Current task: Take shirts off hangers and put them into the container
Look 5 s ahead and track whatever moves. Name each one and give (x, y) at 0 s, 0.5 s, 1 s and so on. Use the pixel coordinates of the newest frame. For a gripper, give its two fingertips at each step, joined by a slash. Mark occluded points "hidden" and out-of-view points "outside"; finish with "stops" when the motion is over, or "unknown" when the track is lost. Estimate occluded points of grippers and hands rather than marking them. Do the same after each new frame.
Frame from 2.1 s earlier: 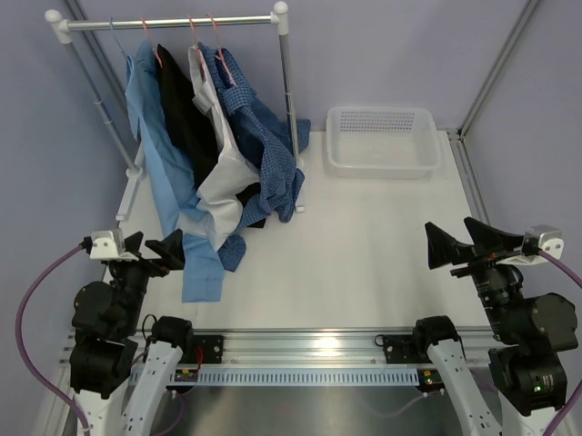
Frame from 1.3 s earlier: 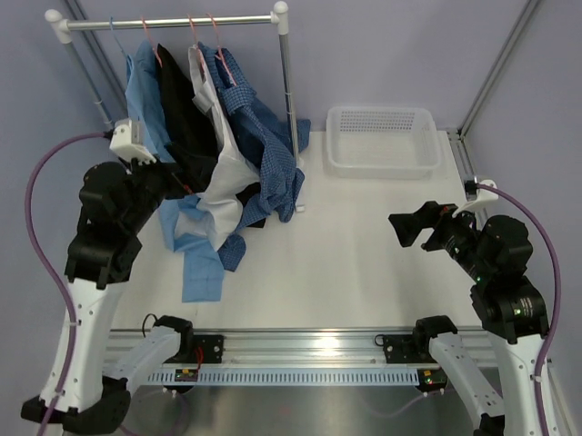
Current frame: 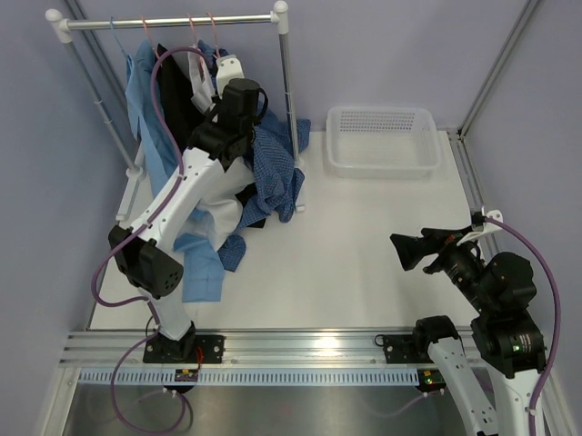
blue checked shirt: (264, 162) (262, 160) (256, 165) (249, 172) (235, 174) (270, 202) (297, 253) (300, 271) stops
pink hanger: (224, 74) (225, 67) (226, 78) (227, 92) (223, 95) (275, 128) (323, 188) (344, 208) stops
white shirt: (217, 170) (214, 170) (210, 166) (211, 162) (216, 159) (221, 156) stops
robot's left gripper: (237, 112)/(242, 111) (233, 106)/(233, 106) (220, 107)/(220, 107) (217, 148)/(217, 148) (196, 151)/(197, 152) (223, 174)/(223, 175) (277, 209)/(277, 210) (302, 229)/(302, 229) (301, 227)/(301, 227) (300, 226)/(301, 227) (299, 222)/(303, 226)
robot's right gripper: (393, 234)/(422, 228) (393, 234)/(422, 228) (389, 237)/(418, 230) (388, 238)/(417, 231) (390, 238)/(419, 232) (394, 237)/(424, 231) (394, 232)/(425, 227) (381, 206)/(410, 202) (340, 197)/(366, 189) (333, 182)/(347, 177) (342, 178)/(342, 178)

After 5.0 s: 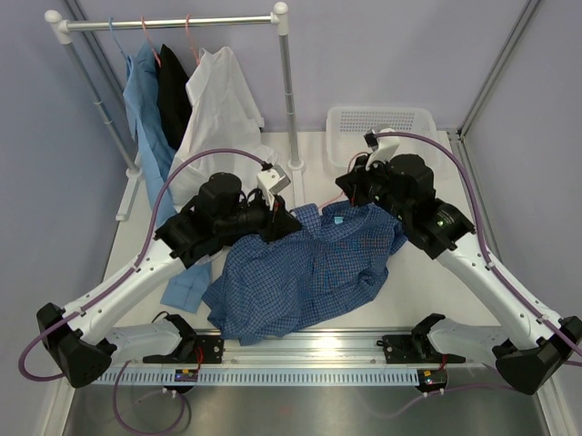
blue checked shirt: (298, 272) (306, 267) (314, 262) (312, 259) (315, 254) (320, 255) (323, 256) (329, 263) (331, 267) stops
pink hanger: (346, 207) (354, 201) (362, 195) (362, 195) (362, 198) (365, 205) (366, 206) (366, 205) (358, 211) (347, 219) (342, 222)
robot's left gripper: (300, 223)/(302, 226) (292, 202)/(310, 222) (315, 194)/(341, 204) (320, 192)/(328, 195) (292, 191)/(292, 191) (288, 205)/(288, 205) (291, 205)/(291, 205) (279, 236)/(308, 252) (262, 212)/(288, 235) (292, 214)/(306, 240) (298, 235)/(302, 243)
robot's right gripper: (340, 178)/(340, 178) (363, 173)/(363, 173) (373, 167)/(373, 167) (374, 167)/(374, 167) (384, 173)/(384, 173) (394, 184)/(394, 184) (404, 185)/(404, 185) (403, 180)/(403, 180) (376, 185)/(376, 185) (353, 189)/(353, 189) (351, 189)/(351, 189)

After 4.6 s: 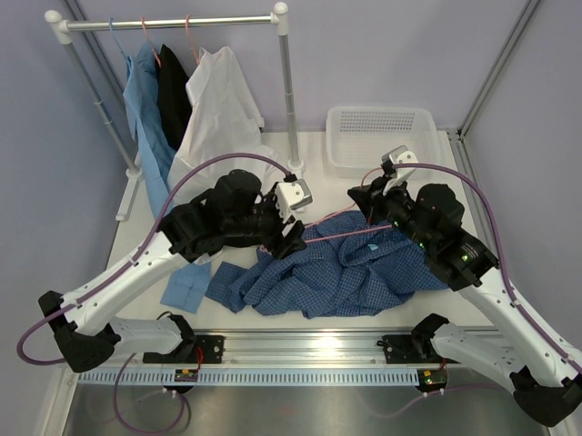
blue checked shirt: (332, 270) (332, 270) (332, 270) (332, 270) (332, 270) (332, 270) (332, 270) (332, 270) (332, 269) (333, 267) (358, 254)
pink hanger: (344, 221) (341, 222) (333, 220) (297, 198) (244, 143) (230, 94) (236, 91) (243, 88) (249, 85) stops
robot's left gripper: (295, 222)/(306, 245) (300, 239)/(300, 240) (293, 241)/(293, 241) (262, 235)/(262, 235) (212, 197)/(213, 197) (227, 119)/(227, 119) (240, 119)/(242, 119) (195, 116)/(236, 118) (174, 177)/(214, 179) (162, 176)/(203, 174) (161, 174)/(202, 173)
robot's right gripper: (352, 189)/(352, 189) (351, 189)/(351, 189) (340, 200)/(368, 182) (355, 223)/(382, 200) (358, 231)/(384, 208) (356, 235)/(381, 212) (354, 236)/(379, 216) (344, 223)/(374, 221) (306, 262)/(332, 250) (315, 255)/(315, 255) (401, 215)/(401, 215)

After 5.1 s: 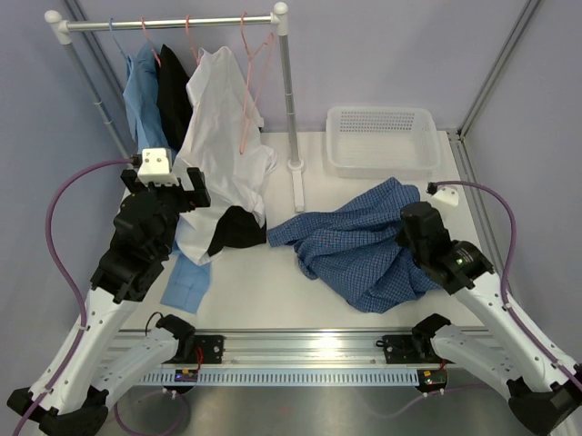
blue checked shirt: (367, 249) (366, 259) (373, 216) (380, 174) (387, 66) (398, 94) (395, 112) (389, 126) (382, 140) stops
robot's left gripper: (161, 174)/(202, 173) (161, 174)/(202, 173) (157, 175)/(198, 173) (154, 177)/(195, 174) (150, 177)/(192, 173) (153, 176)/(194, 173) (153, 176)/(195, 174) (151, 176)/(193, 174) (151, 176)/(192, 173) (158, 141)/(200, 136) (167, 103)/(202, 100)
robot's right gripper: (404, 227)/(405, 227) (379, 255)/(408, 269) (377, 262)/(378, 263) (390, 152)/(390, 152) outside (413, 52)/(413, 52) (389, 109)/(389, 109) (379, 157)/(380, 158) (383, 134)/(408, 148) (406, 144)/(437, 155) (392, 200)/(419, 205)

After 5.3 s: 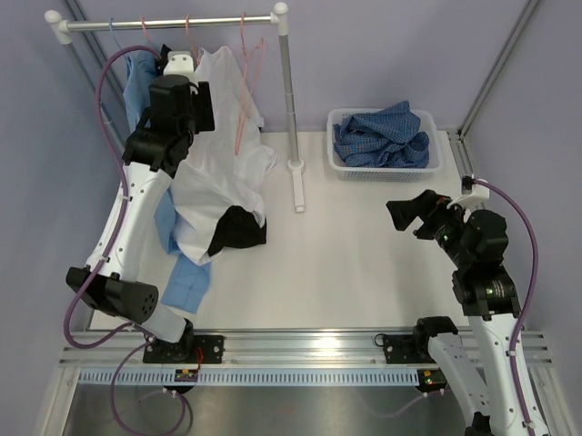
white shirt: (221, 156) (221, 156) (220, 155) (217, 160) (217, 178) (226, 204) (252, 202) (281, 196) (298, 209) (301, 228) (303, 229)
pink hanger: (204, 80) (204, 80) (201, 76) (196, 82) (199, 117) (221, 171) (267, 167) (316, 156) (343, 168) (346, 191) (347, 193)
robot's left gripper: (177, 114)/(204, 112) (196, 118)/(205, 118) (201, 115)/(201, 115) (185, 100)/(185, 100) (186, 168)/(187, 168) (203, 217)/(203, 217) (215, 232)/(215, 232) (245, 174)/(245, 175) (296, 196)/(297, 196) (307, 211)/(307, 211) (307, 213)/(307, 213)
robot's right gripper: (389, 202)/(415, 207) (388, 205)/(415, 209) (389, 205)/(415, 210) (389, 205)/(415, 210) (388, 207)/(414, 212) (386, 207)/(412, 212) (383, 207)/(408, 212) (384, 203)/(410, 207) (393, 193)/(421, 193) (353, 188)/(379, 185) (339, 168)/(362, 165)

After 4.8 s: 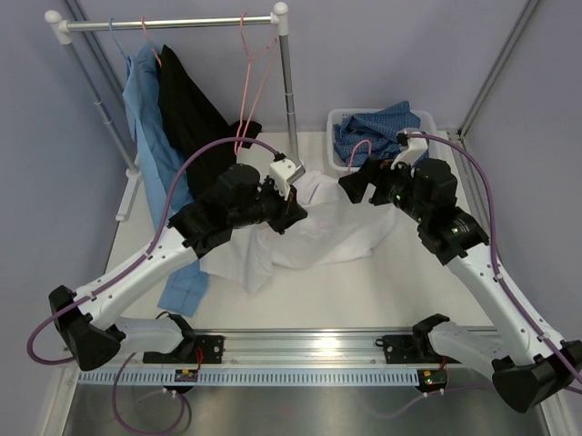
white shirt: (303, 229) (303, 229) (303, 229) (304, 228) (304, 227) (305, 226) (305, 223) (308, 223) (315, 230) (321, 236) (321, 238)
pink hanger: (347, 193) (348, 192) (349, 192) (351, 192) (353, 193) (355, 194) (355, 195) (359, 198) (360, 201) (360, 209) (358, 214)
robot's left gripper: (307, 213)/(307, 213) (307, 213)/(307, 213) (305, 210)/(309, 214) (312, 179)/(329, 194) (327, 185)/(339, 194) (334, 192)/(334, 192) (301, 191)/(301, 191) (280, 212)/(280, 212) (292, 227)/(298, 232) (259, 215)/(282, 235) (294, 206)/(308, 225)
robot's right gripper: (341, 179)/(368, 176) (339, 167)/(353, 165) (344, 167)/(344, 167) (354, 169)/(354, 169) (357, 168)/(357, 168) (359, 168)/(359, 168) (376, 168)/(376, 168) (390, 171)/(390, 171) (392, 171)/(392, 171) (385, 173)/(385, 173) (367, 176)/(367, 176)

